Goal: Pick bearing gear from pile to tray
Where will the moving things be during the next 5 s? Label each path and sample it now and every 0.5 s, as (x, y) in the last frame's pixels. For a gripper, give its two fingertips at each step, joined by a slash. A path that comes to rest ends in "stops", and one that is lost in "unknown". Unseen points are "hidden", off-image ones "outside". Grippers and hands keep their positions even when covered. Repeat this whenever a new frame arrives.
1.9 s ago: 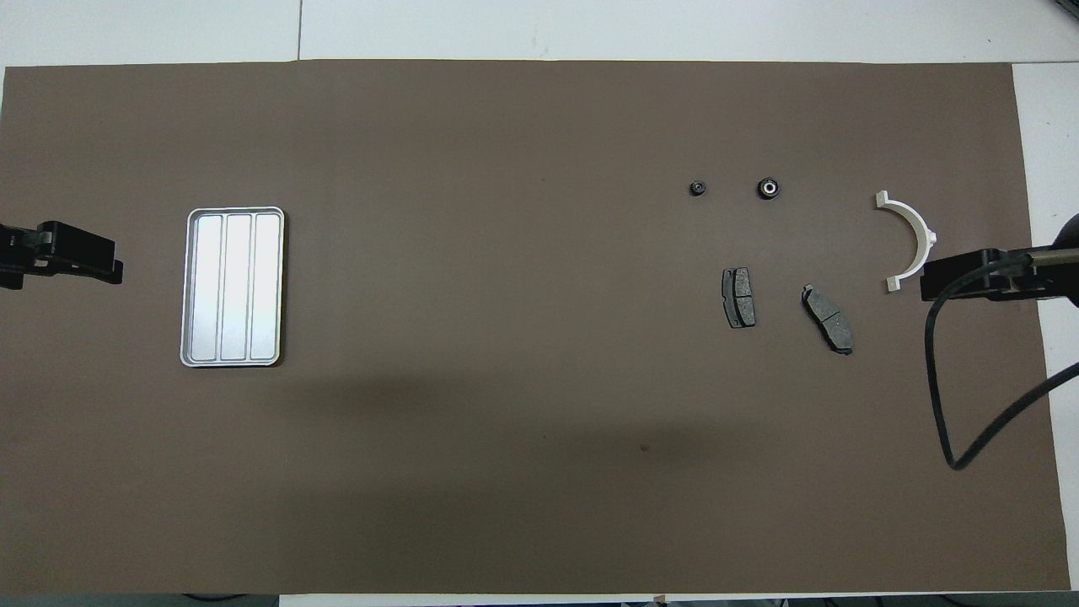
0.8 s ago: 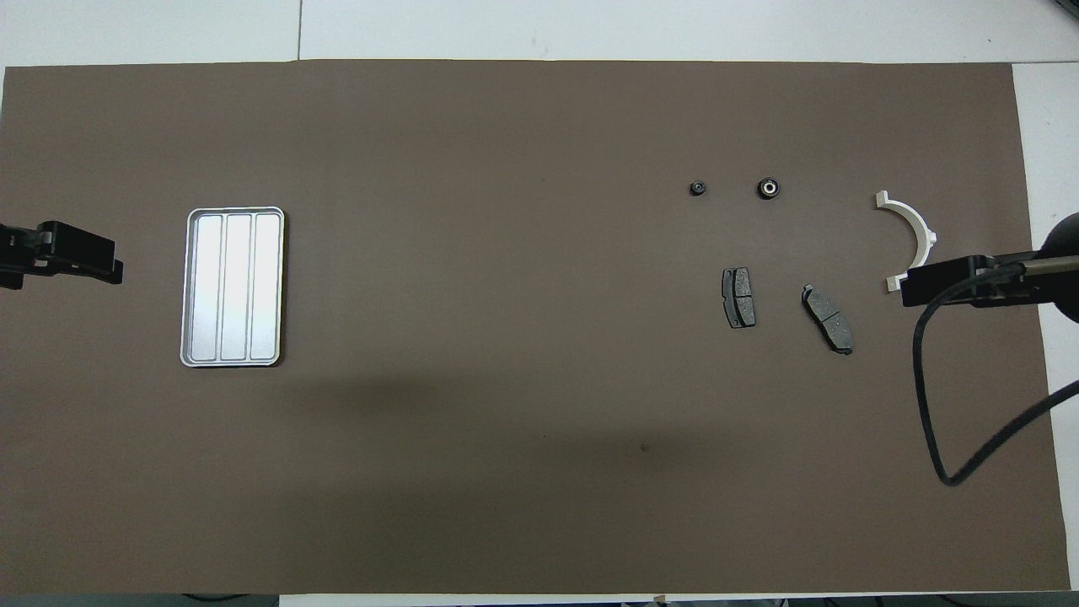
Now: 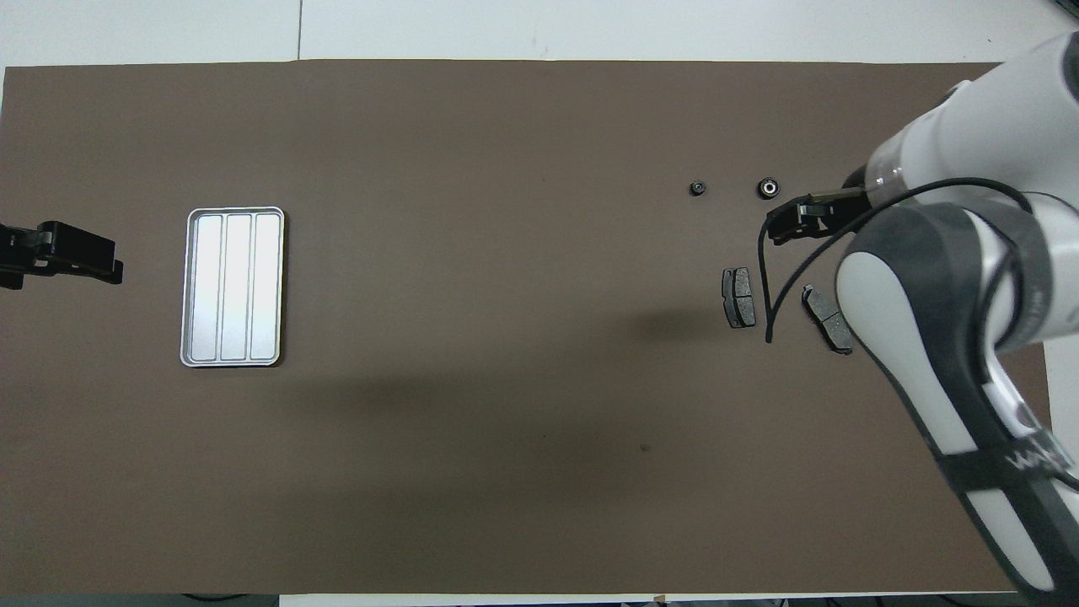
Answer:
robot's right gripper: (859, 234)/(782, 237) (777, 215)/(715, 215) (747, 196)/(688, 196) (737, 191)/(679, 188) (727, 186)/(681, 178) (711, 184)/(686, 180) (702, 184)/(689, 181) (742, 198)/(726, 196) (606, 258)/(586, 250) (471, 311)/(455, 302) (458, 313)/(446, 305)

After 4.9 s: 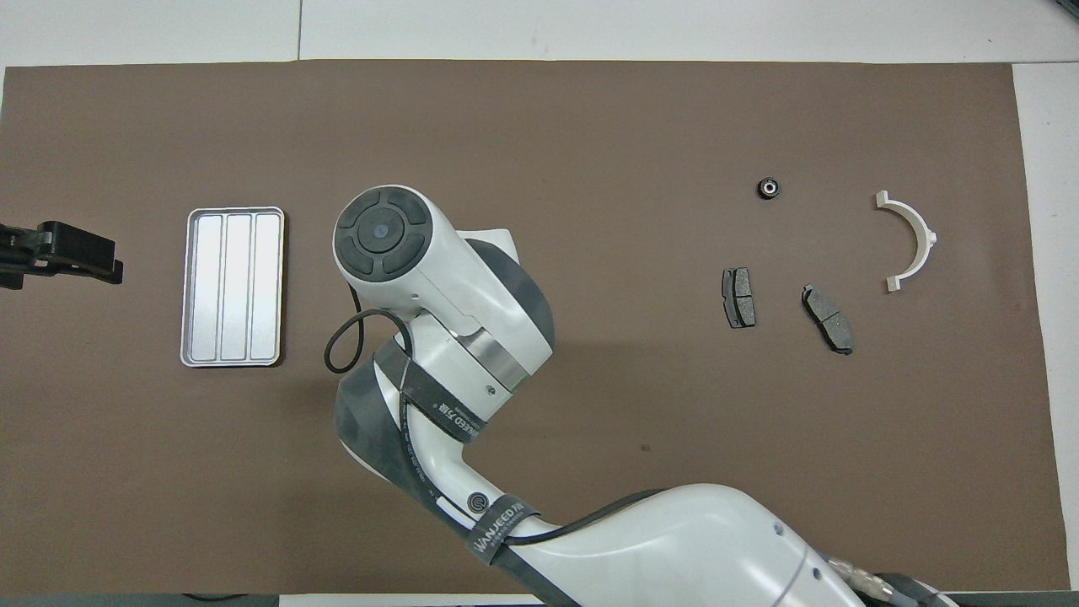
robot's left gripper: (110, 272)/(16, 278) (110, 272)/(16, 278) (111, 272)/(17, 278) (169, 264)/(79, 277) (422, 262)/(357, 282) (475, 279)/(421, 301) (491, 295)/(439, 317) (482, 303)/(447, 318) (449, 307)/(435, 312) (244, 290)/(228, 292) (239, 314)/(224, 315)
robot's right gripper: (456, 314)/(444, 306) (468, 311)/(456, 304) (505, 306)/(477, 288) (731, 190)/(654, 176) (840, 178)/(772, 169) (819, 200)/(760, 190) (806, 191)/(749, 181) (795, 191)/(748, 184) (781, 188)/(761, 184) (785, 198)/(764, 195) (699, 232)/(671, 226)

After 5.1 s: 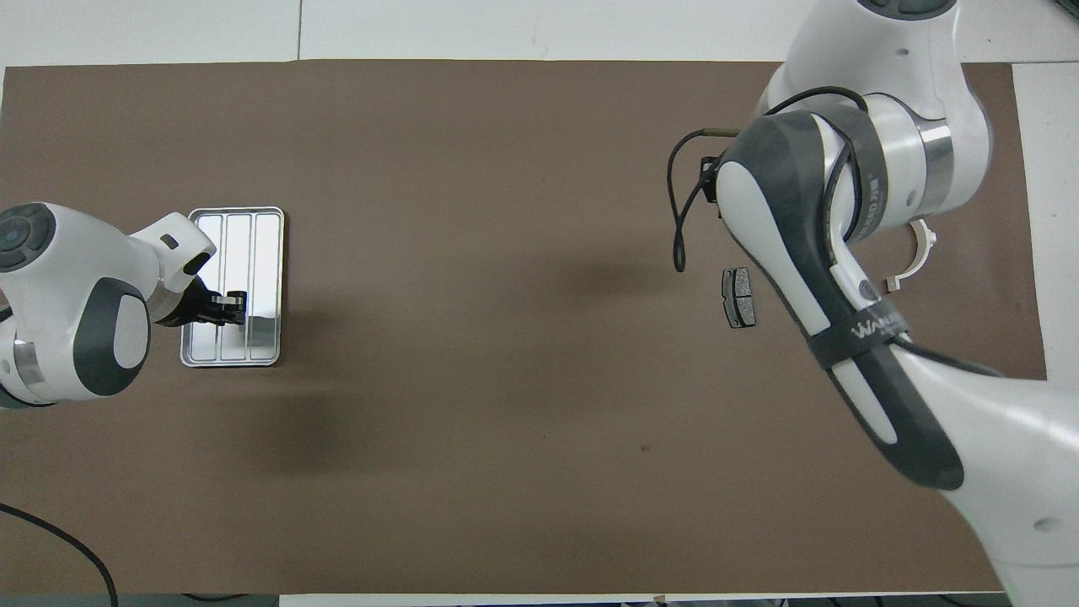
robot's left gripper: (238, 316)/(223, 317) (235, 318)/(221, 319) (249, 316)/(203, 319) (288, 282)/(227, 294) (376, 278)/(317, 298) (504, 275)/(451, 300) (498, 273)/(452, 296) (501, 278)/(462, 297) (470, 274)/(451, 284) (273, 244)/(250, 249) (233, 259)/(211, 262)
robot's right gripper: (637, 251)/(610, 242) (494, 296)/(474, 284) (493, 293)/(475, 282) (524, 295)/(482, 267) (627, 211)/(566, 177) (694, 201)/(629, 175) (802, 167)/(731, 160) (943, 203)/(858, 213) (1034, 263)/(933, 277) (1036, 264)/(937, 276) (1049, 257)/(947, 270)

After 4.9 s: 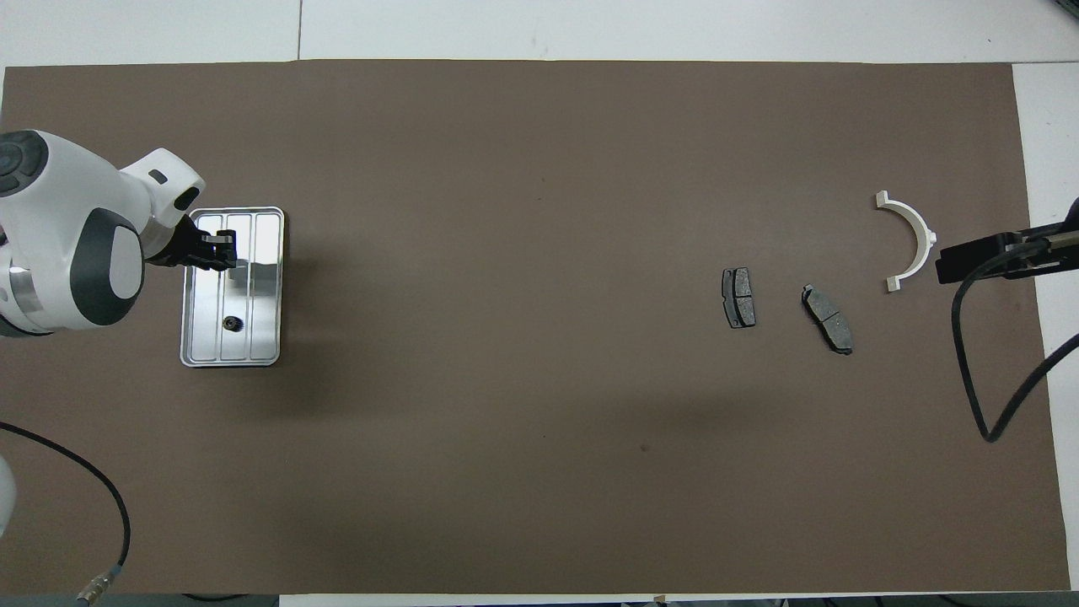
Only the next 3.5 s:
robot's left gripper: (226, 257)/(204, 259) (242, 259)/(221, 261) (244, 257)/(204, 261) (136, 273)/(54, 283) (108, 306)/(21, 317) (106, 290)/(16, 300) (100, 275)/(8, 284) (134, 277)/(42, 281)

